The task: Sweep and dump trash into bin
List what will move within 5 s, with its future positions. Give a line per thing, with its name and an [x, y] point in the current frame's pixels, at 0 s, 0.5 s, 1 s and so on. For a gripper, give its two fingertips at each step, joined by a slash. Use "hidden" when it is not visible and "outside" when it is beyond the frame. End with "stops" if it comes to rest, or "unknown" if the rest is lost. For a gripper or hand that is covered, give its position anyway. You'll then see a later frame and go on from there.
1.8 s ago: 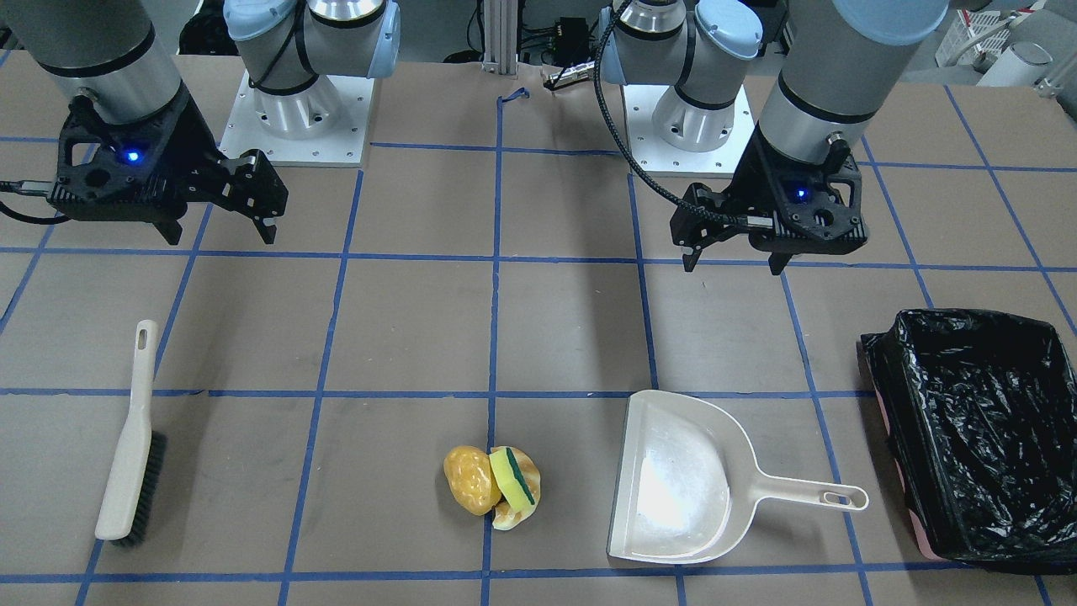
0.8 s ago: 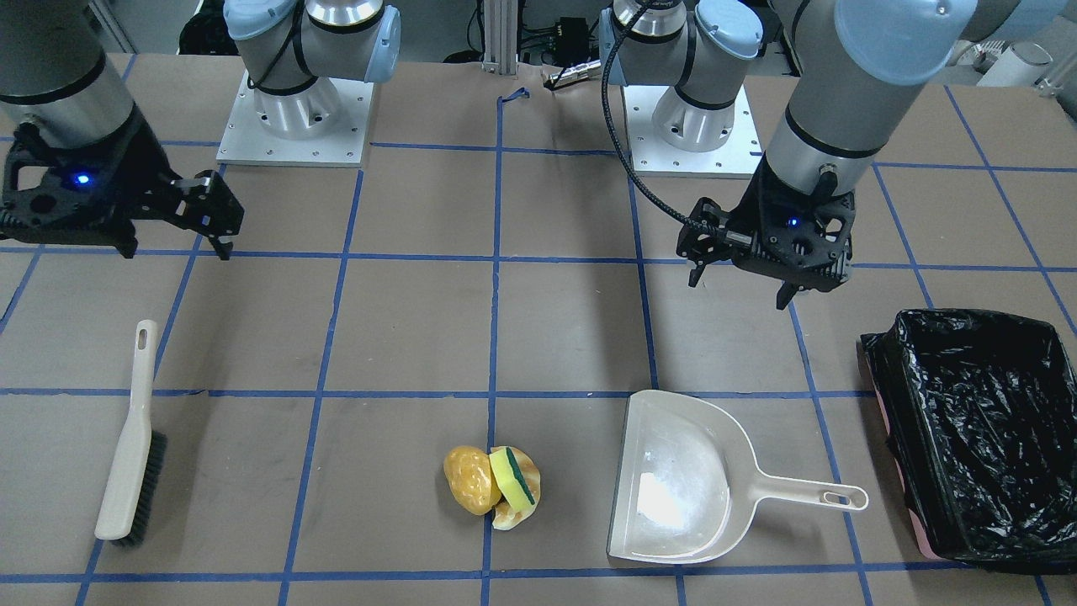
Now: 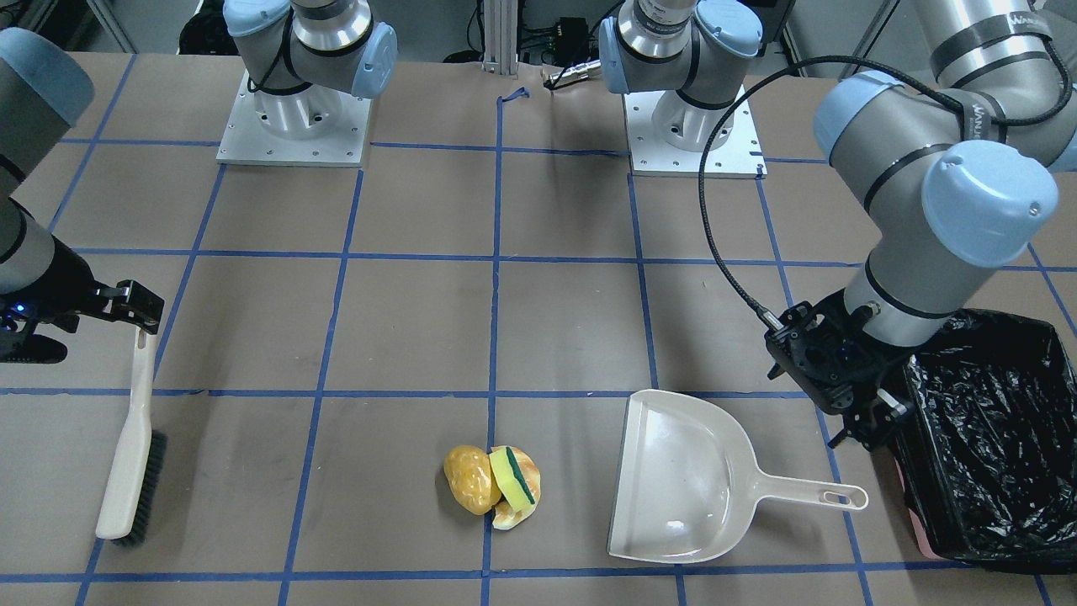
white hand brush: [133, 441] [133, 441] [133, 441] [133, 441] [133, 441] [134, 444] [135, 447] [160, 450] [239, 454] [318, 457] [380, 452]
white dustpan: [710, 481] [710, 481] [710, 481] [710, 481] [710, 481] [708, 484] [705, 486] [701, 489] [694, 490] [686, 491] [684, 491]
robot's left gripper: [825, 441]/[770, 379] [838, 500]/[803, 431] [831, 505]/[807, 436] [831, 509]/[812, 441] [818, 514]/[802, 450] [807, 503]/[799, 466] [803, 498]/[798, 474] [791, 501]/[786, 477] [778, 504]/[772, 479] stops
robot's right gripper: [156, 327]/[81, 325] [175, 342]/[109, 344] [192, 345]/[129, 351] [190, 347]/[134, 353] [186, 348]/[135, 354] [176, 351]/[151, 354] [171, 353]/[152, 355] [176, 362]/[157, 363] [251, 369]/[231, 369] [346, 365]/[327, 364] [420, 350]/[402, 348]

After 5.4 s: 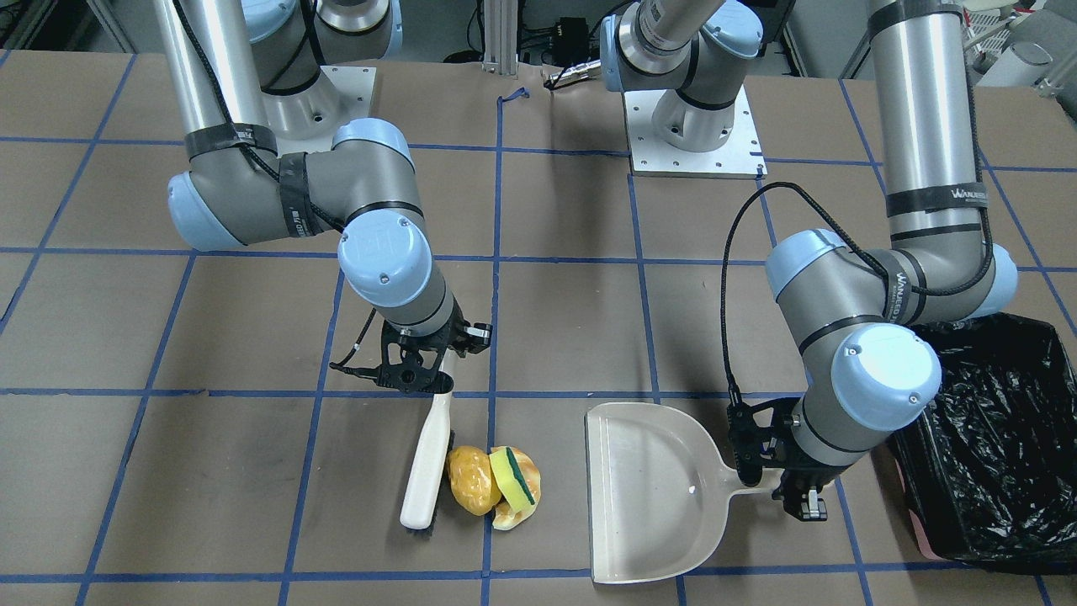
white hand brush: [431, 446] [472, 451] [512, 457] [551, 451] [588, 441] [604, 433] [556, 429] [508, 424] [440, 423] [282, 433] [183, 439]
white dustpan: [683, 490] [683, 490] [683, 490] [683, 490] [683, 490] [683, 490] [683, 490] [683, 490] [690, 488] [726, 478] [797, 449]
yellow-brown potato: [473, 480] [508, 491] [544, 502] [580, 503] [617, 501] [645, 499] [647, 497] [649, 494] [659, 490] [699, 481] [772, 452]
yellow-green sponge: [513, 478] [545, 495] [577, 513] [605, 525] [632, 535] [653, 542] [655, 541] [657, 540] [666, 537] [712, 529] [792, 500]
croissant: [518, 492] [550, 508] [582, 525] [605, 536] [626, 545] [641, 552] [643, 551] [644, 551] [652, 549] [695, 543] [771, 516]
robot's left gripper: [775, 496]/[770, 472] [774, 496]/[769, 472] [773, 496]/[768, 472] [772, 496]/[767, 472] [772, 496]/[767, 472] [771, 496]/[767, 472] [771, 496]/[766, 472] [773, 496]/[768, 472] [778, 496]/[773, 472] [817, 485]/[809, 461] [896, 448]/[884, 423]
robot's right gripper: [461, 350]/[443, 348] [494, 353]/[476, 350] [543, 367]/[525, 364] [588, 369]/[570, 366] [627, 362]/[609, 359] [655, 346]/[638, 342] [671, 333]/[653, 329] [641, 321]/[623, 316] [501, 322]/[481, 316] [335, 331]/[315, 328] [199, 327]/[178, 324]

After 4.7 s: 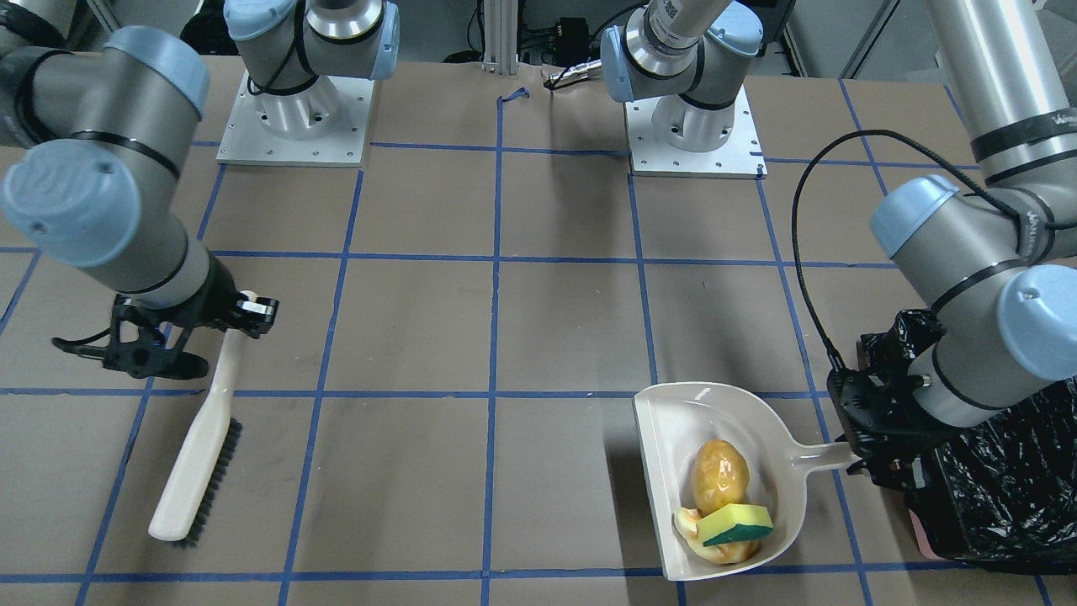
white hand brush: [205, 438] [162, 440] [119, 442] [112, 444] [115, 446] [118, 448] [124, 443] [130, 437] stops
white dustpan: [744, 473] [848, 426] [952, 378] [999, 354] [1029, 336] [1059, 319] [1068, 321] stops
yellow-brown potato: [719, 476] [823, 429] [928, 381] [977, 357] [1009, 340] [1041, 324] [1045, 329] [1049, 335] [994, 356] [924, 380] [924, 380]
yellow-green sponge: [734, 525] [848, 476] [963, 427] [1007, 401] [1029, 383] [1051, 364] [1054, 372] [1056, 380] [1044, 375] [1029, 365] [1039, 368]
croissant: [715, 540] [824, 494] [932, 447] [978, 420] [1004, 400] [1031, 379] [1037, 385] [1042, 391] [1029, 389] [1012, 386] [1022, 389]
robot's left gripper: [850, 470]/[840, 446] [950, 420]/[935, 395] [1069, 363]/[1051, 339] outside outside outside outside outside outside outside outside
robot's right gripper: [257, 331]/[236, 328] [167, 324]/[147, 321] [152, 341]/[132, 340] [148, 356]/[127, 356] [150, 358]/[129, 357] [153, 358]/[133, 358] [153, 357]/[133, 357] [155, 357]/[130, 357] [161, 359]/[115, 358] [145, 360]/[72, 355] [155, 341]/[77, 339]

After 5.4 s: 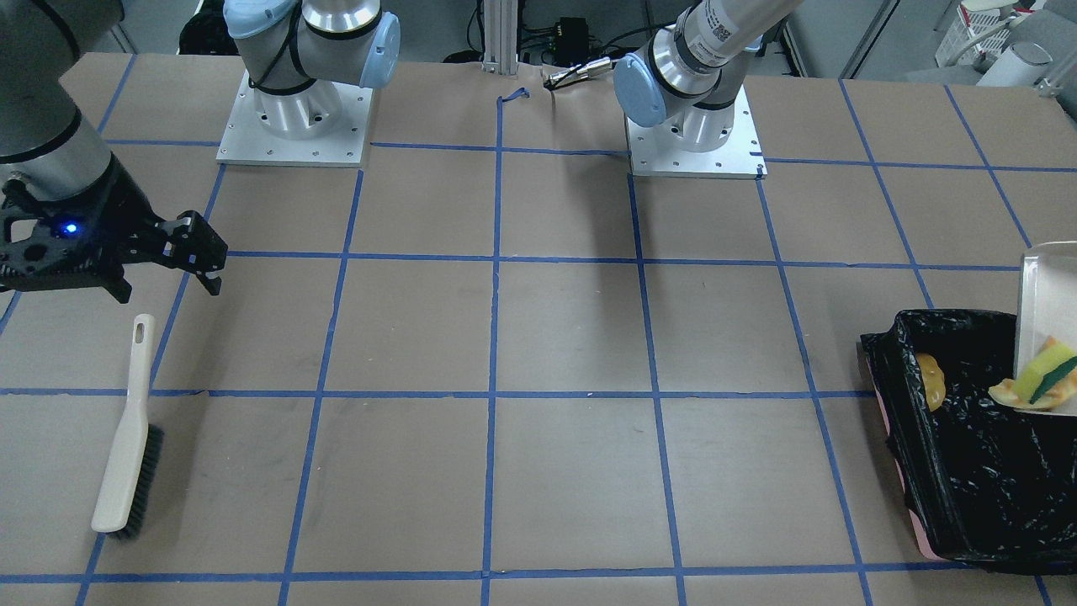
white dustpan: [1075, 327] [1074, 328] [1061, 336] [1024, 360] [976, 389] [823, 463] [774, 470] [728, 475] [704, 476] stops
yellow-green sponge: [1048, 370] [983, 408] [939, 433] hidden hidden [939, 433] hidden hidden hidden [939, 433] [939, 433]
croissant: [1030, 392] [1003, 459] [984, 503] stops
robot's left gripper: outside outside outside outside outside [944, 478]/[934, 450] [834, 498]/[828, 472] [802, 501]/[797, 477] [801, 488]/[797, 464] [799, 489]/[795, 463] [833, 491]/[815, 429]
robot's right gripper: [218, 290]/[135, 297] [277, 264]/[192, 278] [286, 260]/[201, 274] [285, 241]/[199, 255] [284, 214]/[196, 228] stops

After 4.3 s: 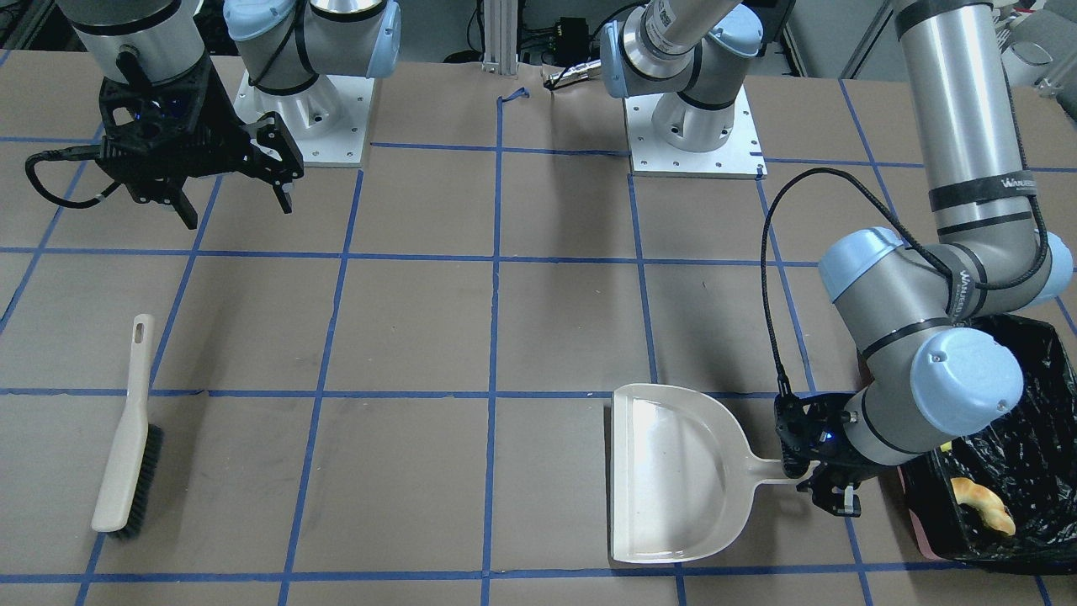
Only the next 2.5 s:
robot's left gripper: [799, 488]/[795, 464] [817, 501]/[804, 444] [858, 452]/[828, 389] [878, 384]/[814, 329] [838, 320]/[750, 287] [802, 255]/[717, 246]

